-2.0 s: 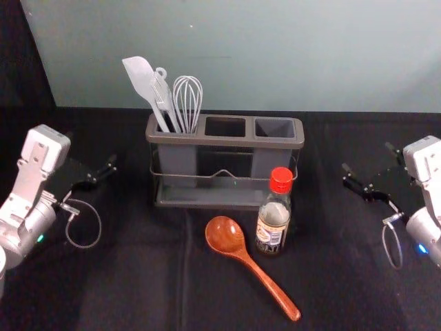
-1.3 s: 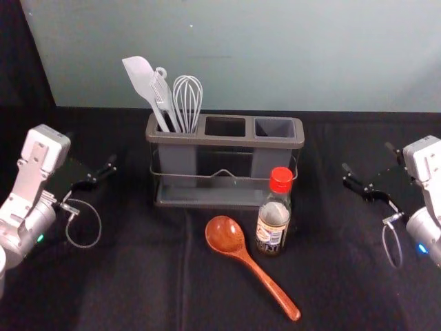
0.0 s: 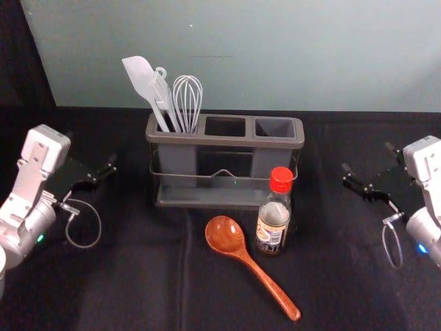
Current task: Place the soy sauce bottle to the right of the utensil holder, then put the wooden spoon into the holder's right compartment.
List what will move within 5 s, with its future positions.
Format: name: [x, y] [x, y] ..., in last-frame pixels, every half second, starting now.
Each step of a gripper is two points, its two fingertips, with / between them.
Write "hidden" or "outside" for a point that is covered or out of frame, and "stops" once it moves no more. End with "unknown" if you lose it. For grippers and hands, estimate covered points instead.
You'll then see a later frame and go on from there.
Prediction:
robot's right gripper: [345, 169]/[385, 148] [351, 161]/[394, 138] [370, 189]/[416, 165] [351, 227]/[388, 194] [309, 230]/[341, 194] [278, 211]/[309, 177] [261, 204]/[293, 171] [254, 197]/[286, 166] [253, 197]/[285, 166] [258, 190]/[279, 170] [263, 186]/[276, 174]

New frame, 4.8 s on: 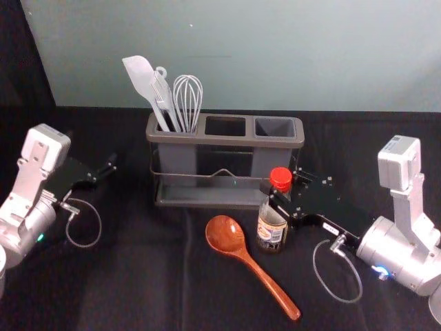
red-capped soy sauce bottle: [274, 212] [294, 215] [313, 217] [348, 204] [356, 184] [340, 169] [333, 160] [330, 160] [328, 163] stops
robot's right gripper: [263, 187]/[276, 174] [266, 184]/[279, 172] [296, 183]/[309, 171] [355, 178]/[371, 167] [353, 151]/[368, 142] [338, 138]/[353, 131] [330, 129]/[344, 123] [329, 128]/[343, 122] [324, 128]/[338, 122] [326, 130]/[339, 125] [324, 132]/[340, 126]

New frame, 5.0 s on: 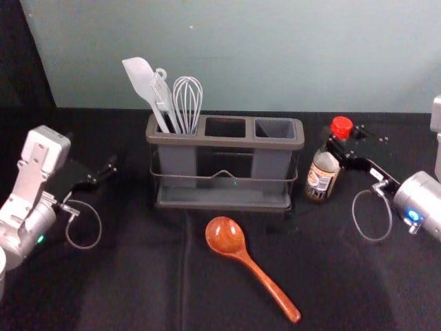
robot's right gripper: [324, 132]/[340, 126] [317, 135]/[348, 122] [319, 129]/[355, 114] [326, 113]/[363, 96] [318, 123]/[355, 99] [270, 174]/[304, 142] [228, 217]/[261, 187] [212, 255]/[244, 227] [212, 258]/[244, 231] [208, 251]/[241, 225] [204, 250]/[236, 224]

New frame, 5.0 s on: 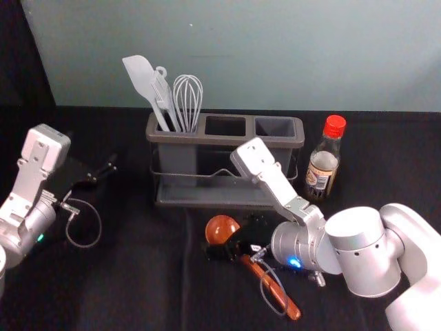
wooden spoon: [247, 261] [247, 261] [247, 261] [244, 259] [237, 241] [238, 203] [260, 128] [267, 78] [268, 39] [258, 47] [258, 58]
robot's right gripper: [204, 250]/[236, 224] [203, 252]/[234, 225] [204, 251]/[234, 226] [206, 249]/[232, 227] [195, 225]/[222, 200] [197, 179]/[229, 152] [225, 96]/[264, 70] [243, 23]/[284, 0] [231, 8]/outside [224, 19]/outside [223, 30]/[258, 10]

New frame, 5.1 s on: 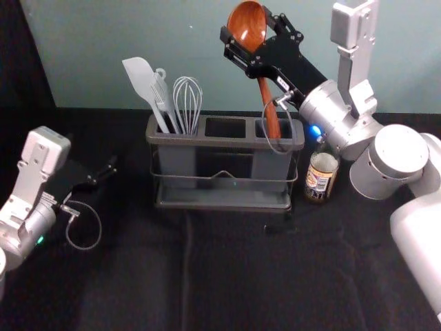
wooden spoon: [258, 61] [267, 70] [272, 88] [273, 100] [274, 113] [274, 122] [271, 126] [266, 130] stops
robot's right gripper: [223, 34]/[258, 14] [236, 40]/[272, 20] [246, 57]/[282, 37] [252, 74]/[287, 56] [254, 87]/[287, 70] [252, 95]/[285, 78] [249, 96]/[289, 76] [250, 92]/[290, 71] [272, 91]/[321, 72] [306, 142]/[359, 129] [331, 179]/[383, 171]

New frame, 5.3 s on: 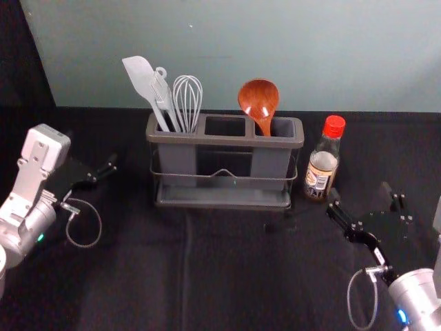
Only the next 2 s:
robot's right gripper: [331, 197]/[379, 190] [325, 203]/[372, 196] stops

